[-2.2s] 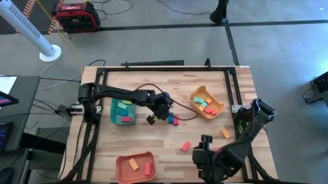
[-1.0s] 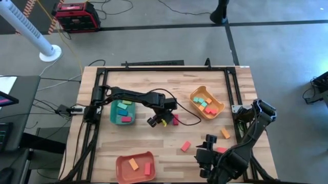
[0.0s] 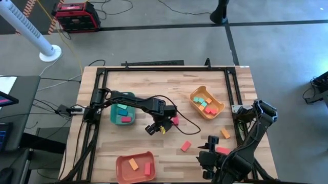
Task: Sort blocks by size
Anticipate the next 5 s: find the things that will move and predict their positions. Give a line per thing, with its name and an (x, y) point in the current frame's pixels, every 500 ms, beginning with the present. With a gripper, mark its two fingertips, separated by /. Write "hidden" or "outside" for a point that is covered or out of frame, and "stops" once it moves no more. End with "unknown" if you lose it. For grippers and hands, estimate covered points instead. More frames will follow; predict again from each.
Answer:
robot's left gripper: (164, 127)/(160, 131) (161, 124)/(157, 128) (157, 120)/(154, 124) (163, 113)/(160, 120) (167, 109)/(168, 117) (168, 111)/(169, 119) (166, 111)/(168, 118) (166, 112)/(167, 118) (159, 113)/(159, 117) (147, 130)/(146, 134) (137, 145)/(136, 149)
robot's right gripper: (197, 156)/(199, 146) (197, 156)/(198, 146) (197, 156)/(198, 145) (197, 155)/(199, 145) (198, 155)/(200, 144) (198, 155)/(200, 144) (198, 155)/(200, 144) (198, 155)/(200, 145) (198, 154)/(199, 144) (196, 151)/(197, 141) (191, 144)/(193, 134)

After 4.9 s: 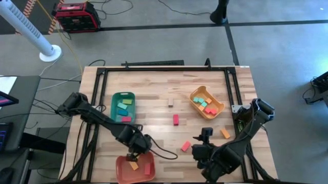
robot's left gripper: (139, 143)/(138, 148) (136, 157)/(135, 162) (136, 162)/(135, 168) (136, 156)/(134, 165) (138, 154)/(136, 163) (139, 144)/(136, 152) (138, 139)/(135, 148) (140, 137)/(137, 146) stops
robot's right gripper: (193, 146)/(194, 136) (188, 133)/(191, 124) (185, 126)/(190, 118) (177, 122)/(182, 115) (174, 120)/(180, 114) (173, 119)/(180, 114) (170, 121)/(176, 116) (170, 121)/(175, 115) (176, 123)/(182, 116) stops

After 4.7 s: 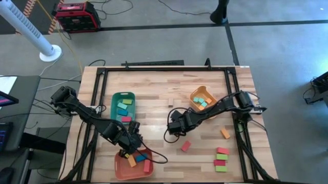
crimson block: hidden hidden hidden (168, 131) (164, 135) (160, 137) (155, 133) (152, 133) (152, 132) (143, 141) (129, 155)
robot's left gripper: (139, 137)/(136, 145) (141, 134)/(138, 143) (145, 131)/(142, 140) (148, 127)/(146, 136) (153, 127)/(151, 135) (152, 128)/(151, 137) (152, 129)/(151, 138) (153, 129)/(152, 138) (153, 129)/(152, 134) (147, 131)/(146, 136) (129, 153)/(127, 158)
robot's right gripper: (178, 124)/(184, 116) (178, 123)/(182, 118) (177, 128)/(179, 124) (171, 136)/(173, 131) (168, 140)/(169, 134) (163, 141)/(164, 135) (158, 138)/(159, 132) (156, 137)/(157, 131) (156, 137)/(157, 131) (159, 135)/(161, 126) (171, 124)/(175, 115)

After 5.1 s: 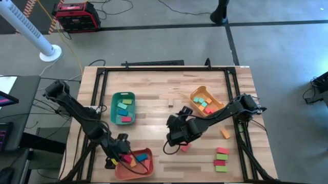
plain wooden block: (171, 103) (171, 103) hidden hidden hidden hidden hidden (158, 122) (154, 133) (152, 135) (152, 135)
robot's left gripper: (128, 156)/(126, 160) (128, 156)/(126, 162) (130, 146)/(128, 152) (131, 143)/(129, 149) (131, 143)/(129, 149) (132, 142)/(130, 148) (135, 136)/(134, 142) (143, 125)/(143, 131) (147, 128)/(146, 136) (151, 131)/(150, 137) (151, 133)/(150, 136)
robot's right gripper: (172, 122)/(177, 113) (169, 113)/(176, 106) (168, 106)/(175, 102) (167, 102)/(175, 98) (167, 105)/(174, 101) (169, 104)/(173, 101) (166, 112)/(170, 109) (159, 128)/(162, 123) (155, 138)/(157, 132) (154, 140)/(155, 134) (154, 141)/(155, 135)

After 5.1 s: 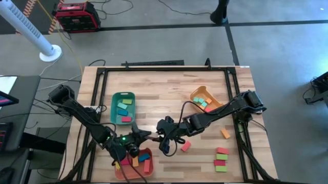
plain wooden block: (152, 135) (145, 146) (138, 156) (131, 166) (130, 163) (131, 160) stops
robot's left gripper: (151, 133)/(151, 136) (150, 136)/(149, 139) (141, 150)/(140, 154) (131, 162)/(128, 167) (129, 162)/(126, 167) (131, 158)/(129, 163) (131, 156)/(129, 161) (132, 154)/(130, 160) stops
robot's right gripper: (153, 141)/(155, 135) (154, 142)/(156, 134) (168, 156)/(168, 146) (184, 164)/(184, 153) (197, 160)/(197, 150) (212, 159)/(215, 150) (222, 162)/(225, 153) (223, 163)/(225, 153) (221, 162)/(223, 155) (219, 161)/(220, 154) (211, 160)/(212, 154)

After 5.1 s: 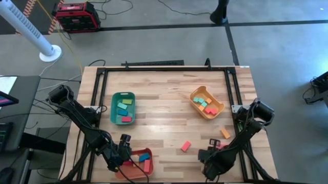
lime green block: hidden hidden hidden hidden hidden hidden hidden (162, 158) (145, 161) (142, 166) (141, 169)
robot's left gripper: (132, 153)/(129, 160) (132, 152)/(129, 160) (133, 151)/(130, 159) (133, 151)/(130, 159) (133, 152)/(130, 160) (133, 152)/(130, 160) (137, 153)/(133, 160) (135, 151)/(132, 159) (128, 144)/(126, 152) (126, 146)/(124, 154) (126, 145)/(124, 154)
robot's right gripper: (208, 159)/(209, 153) (202, 158)/(203, 152) (203, 159)/(204, 149) (207, 161)/(209, 151) (207, 161)/(210, 152) (203, 161)/(205, 155) (187, 164)/(188, 158) (161, 162)/(161, 155) (144, 166)/(143, 159) (142, 166)/(140, 158) (151, 166)/(148, 156)

